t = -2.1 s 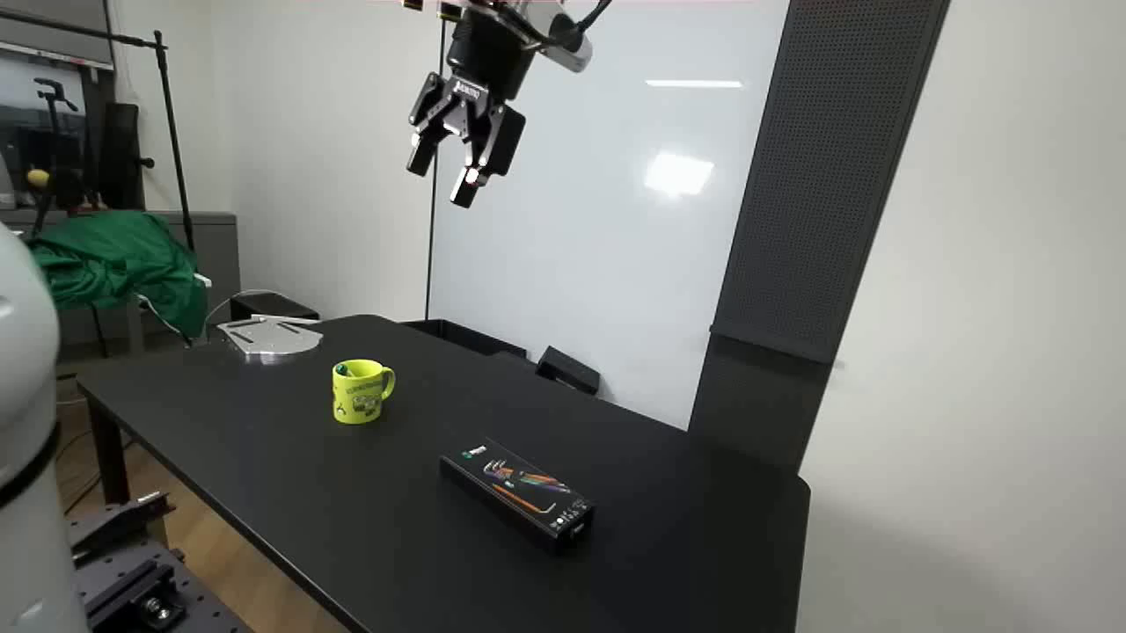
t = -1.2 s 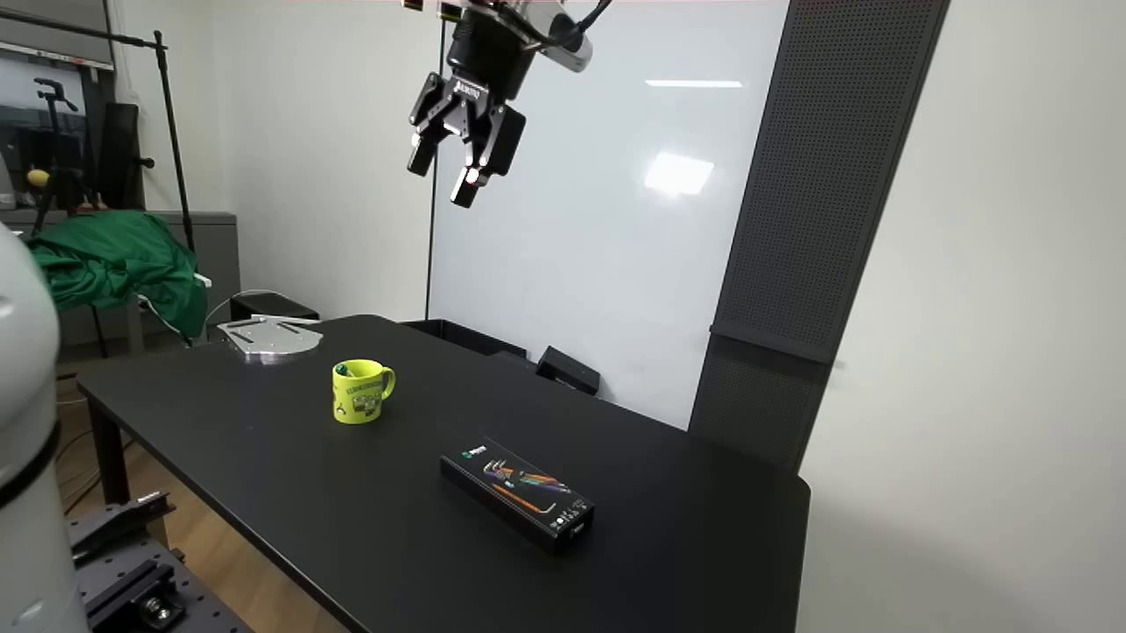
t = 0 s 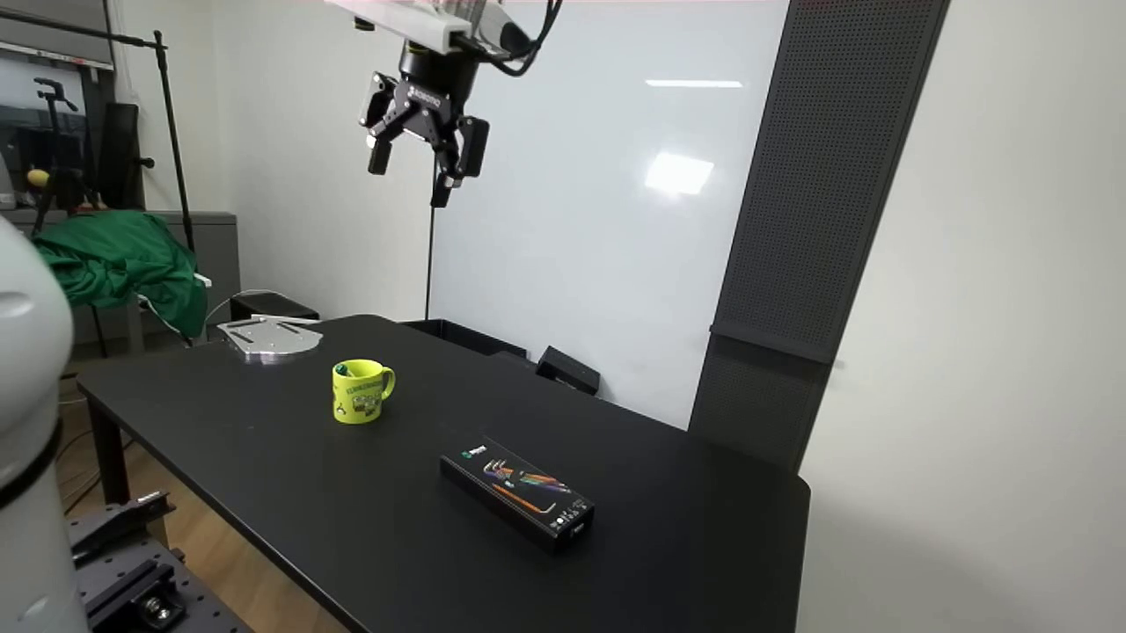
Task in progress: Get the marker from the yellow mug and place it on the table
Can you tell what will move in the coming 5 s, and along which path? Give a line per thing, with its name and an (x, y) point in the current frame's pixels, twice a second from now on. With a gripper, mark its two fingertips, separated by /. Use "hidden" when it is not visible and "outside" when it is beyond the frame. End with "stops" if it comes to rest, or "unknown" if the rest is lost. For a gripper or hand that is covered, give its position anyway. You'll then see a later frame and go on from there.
gripper: (437, 205)/(380, 176) (342, 193)/(280, 167) (273, 188)/(208, 170) (258, 199)/(195, 184) (265, 199)/(202, 186) (344, 225)/(287, 225) (381, 269)/(328, 273) (379, 304)/(327, 307) (379, 303)/(327, 307) (369, 321)/(316, 328) (363, 326)/(310, 334)

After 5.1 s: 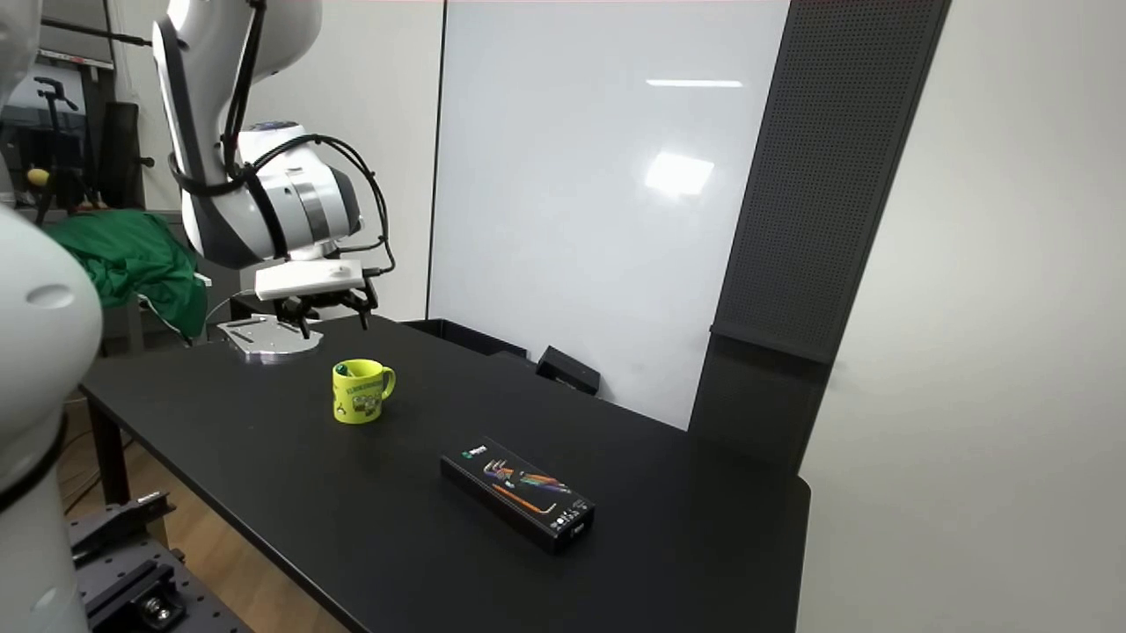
gripper: (363, 326)/(310, 334) (361, 326)/(308, 335) (359, 331)/(308, 344) (365, 341)/(316, 355) (360, 350)/(311, 365) (363, 362)/(314, 377) (368, 361)/(319, 376) (372, 358)/(324, 372) (373, 355)/(326, 369) (369, 357)/(332, 368) (354, 363)/(342, 367)

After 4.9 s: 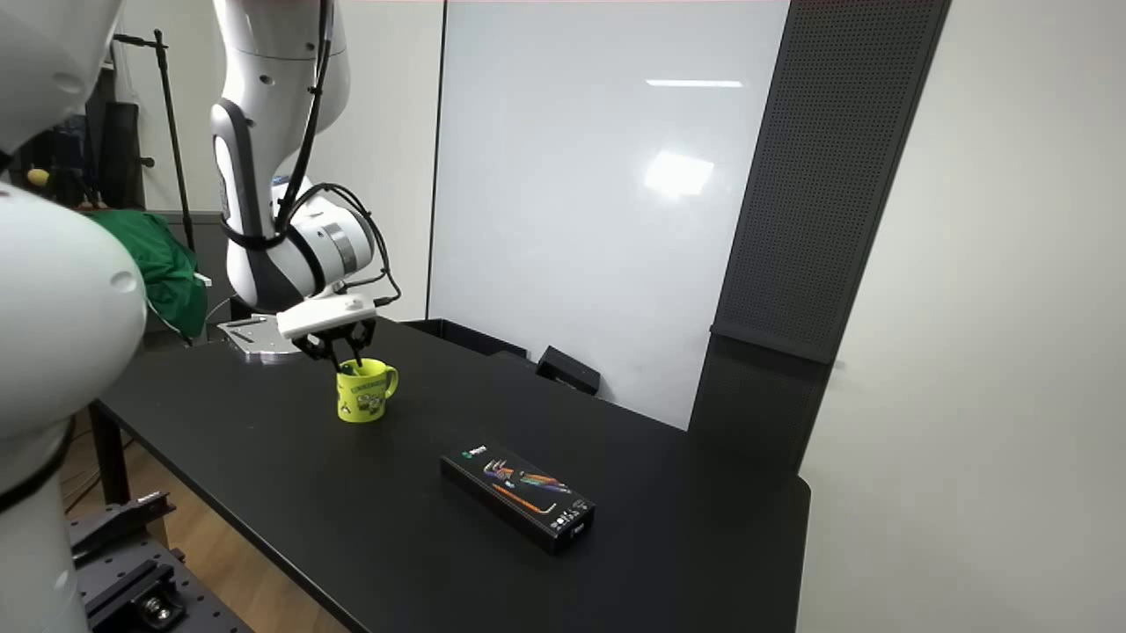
green marker: (361, 387) (362, 387) (365, 378) (370, 366) (374, 356) (387, 345) (398, 356) (405, 374) (410, 381) (415, 389) (415, 394)
gripper: (358, 362)/(339, 367) (354, 363)/(343, 366) (359, 353)/(348, 355) (363, 338)/(352, 340) (369, 329)/(357, 330) (382, 316)/(370, 316) (403, 322)/(391, 322) (405, 349)/(392, 350) (419, 350)/(407, 352) (417, 362)/(405, 364) (409, 375)/(396, 378)

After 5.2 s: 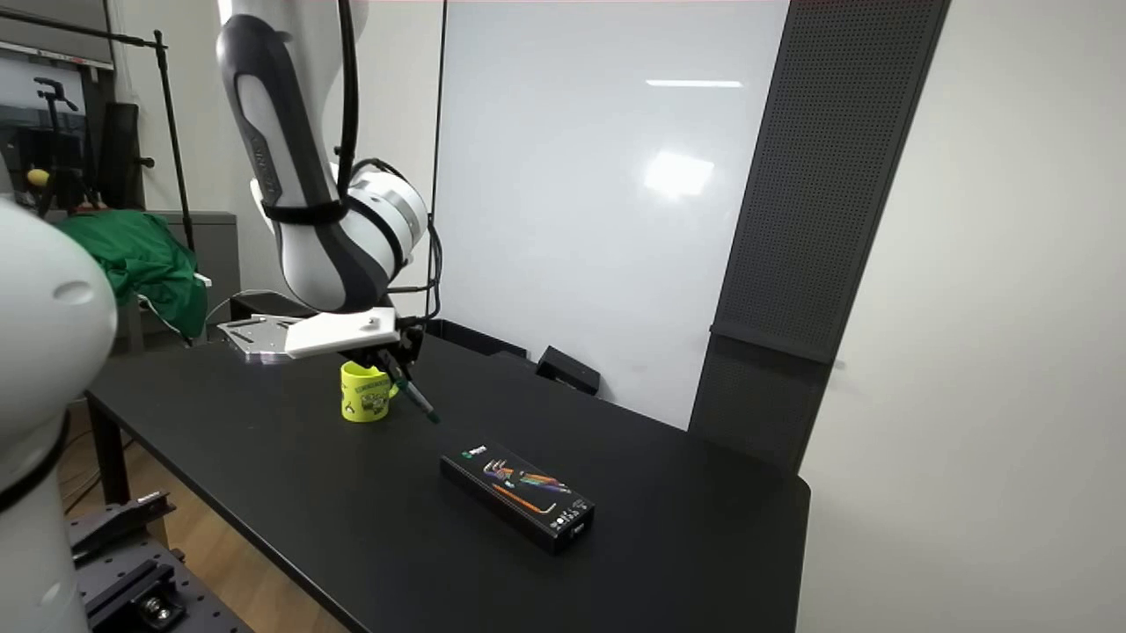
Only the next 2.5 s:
green marker: (413, 396) (413, 413) (413, 438) (408, 443) (403, 449) (399, 454)
gripper: (408, 374)/(396, 376) (403, 395)/(392, 397) (398, 428)/(387, 430) (386, 460)/(375, 460) (390, 460)/(378, 460) (399, 449)/(362, 448)

